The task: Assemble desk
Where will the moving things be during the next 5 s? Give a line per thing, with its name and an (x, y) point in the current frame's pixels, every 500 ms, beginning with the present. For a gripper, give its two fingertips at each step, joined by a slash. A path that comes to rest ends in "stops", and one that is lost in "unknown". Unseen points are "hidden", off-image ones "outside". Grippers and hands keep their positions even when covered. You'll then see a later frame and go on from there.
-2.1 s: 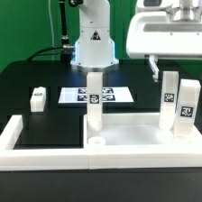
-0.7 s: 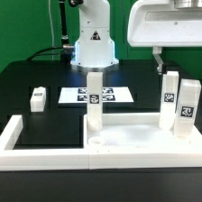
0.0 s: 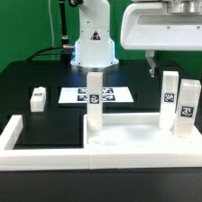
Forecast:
white desk leg: (187, 109) (187, 109) (187, 109) (184, 110) (182, 109) (188, 110) (191, 110) (192, 110) (193, 110) (192, 110) (190, 110)
gripper: (161, 76)/(200, 77) (167, 84)/outside (173, 90)/outside (179, 90)/(195, 93) (178, 90)/(186, 94) (195, 90)/(197, 94) (182, 89)/(200, 95) (178, 86)/outside (181, 89)/outside (190, 89)/outside (185, 89)/(200, 91)

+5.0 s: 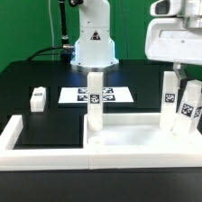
white desk leg: (190, 110) (184, 111) (182, 111) (182, 111) (181, 111) (178, 110) (178, 111) (184, 111) (183, 111) stops
gripper: (185, 89)/(200, 91) (175, 90)/(182, 93) (173, 90)/(182, 94) (166, 90)/(197, 93) (157, 91)/(195, 91) (163, 91)/(187, 92) (173, 92)/(186, 94) (186, 91)/(189, 94) (190, 90)/(194, 94) (182, 87)/outside (172, 89)/outside

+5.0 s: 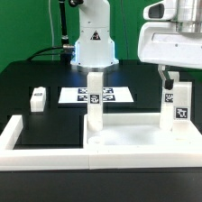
white desk leg: (182, 111) (181, 112) (182, 112) (182, 112) (183, 112) (183, 112) (183, 112) (184, 112) (184, 113) (185, 113) (187, 112)
gripper: (172, 89)/outside (182, 90)/(196, 93) (188, 91)/(196, 94) (198, 92)/(199, 95) (185, 89)/outside (176, 91)/outside (170, 91)/outside (180, 91)/(196, 93) (192, 92)/(198, 96) (200, 94)/outside (187, 93)/outside

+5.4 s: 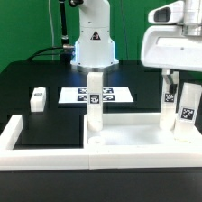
white desk leg: (188, 112) (187, 112) (184, 112) (184, 113) (184, 114) (184, 114) (184, 114) (183, 114) (183, 114) (185, 115) (185, 115)
gripper: (175, 94)/outside (181, 96)/(200, 98) (177, 96)/(189, 99) (178, 97)/(180, 101) (174, 94)/(192, 100) (167, 94)/(200, 99) (165, 97)/outside (173, 98)/(189, 99) (177, 96)/(184, 100) (180, 96)/(182, 100) (173, 95)/(200, 98)

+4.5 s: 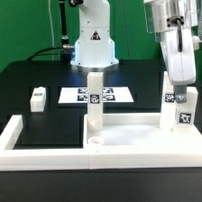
gripper: (180, 96)/(182, 100) (173, 95)/(200, 98) (169, 96)/outside (172, 98)/outside (176, 97)/(191, 99) (172, 96)/(179, 99) (176, 95)/(176, 100) (175, 91)/(186, 100) (172, 91)/(198, 98) (162, 94)/(200, 97) (166, 103)/outside

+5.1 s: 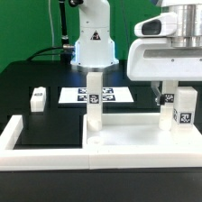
white desk leg: (184, 115) (180, 115) (175, 115) (169, 115) (167, 115) stops
white desk top with two attached legs: (140, 130) (136, 129) (133, 128) (130, 127) stops
gripper: (166, 103)/outside (172, 103)/(190, 105) (162, 103)/(179, 105) (156, 94)/(177, 97) (135, 64)/(171, 66) (125, 60)/(162, 60) (81, 50)/(118, 47) (51, 64)/(86, 62) (42, 72)/(75, 69) (17, 82)/(46, 79) (16, 90)/(44, 87)

